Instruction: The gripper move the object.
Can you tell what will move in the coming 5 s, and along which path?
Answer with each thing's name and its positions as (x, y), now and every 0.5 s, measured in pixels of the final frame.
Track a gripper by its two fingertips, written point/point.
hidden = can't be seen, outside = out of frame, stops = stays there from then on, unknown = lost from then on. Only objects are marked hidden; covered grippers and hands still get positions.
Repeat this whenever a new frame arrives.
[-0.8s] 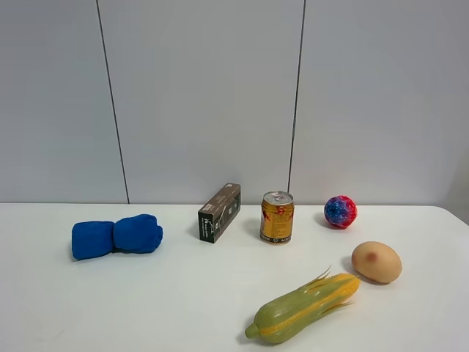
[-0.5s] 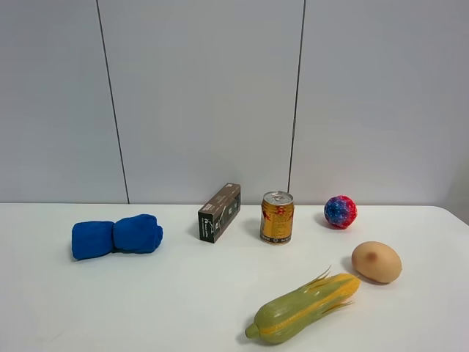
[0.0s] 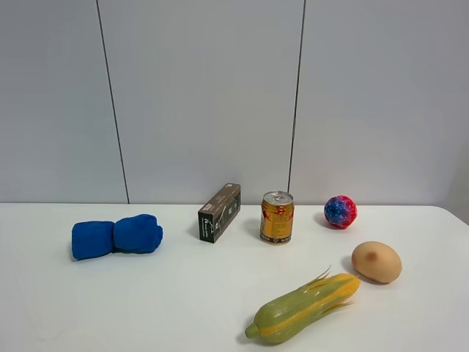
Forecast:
tan potato with brown spots: (377, 262) (377, 262) (377, 262) (377, 262) (377, 262) (377, 262) (377, 262) (376, 262) (377, 259) (370, 216) (294, 115)
black gripper: outside outside outside outside (374, 230)/(440, 230) (363, 248)/(424, 244) (353, 268)/(408, 262) (360, 274)/(404, 268) (368, 271)/(401, 264) (365, 227)/(393, 218) (290, 128)/(319, 113)

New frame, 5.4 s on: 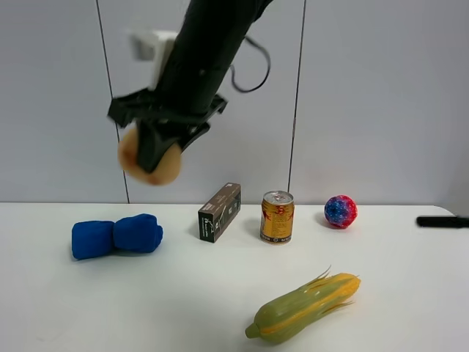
tan potato with brown spots: (149, 155) (120, 265) (121, 291) (123, 300) stops
black gripper: (148, 172)/(175, 153) (121, 281)/(139, 255) (116, 307)/(142, 272) (126, 250)/(162, 212) (164, 65)/(207, 41) outside outside outside outside outside outside

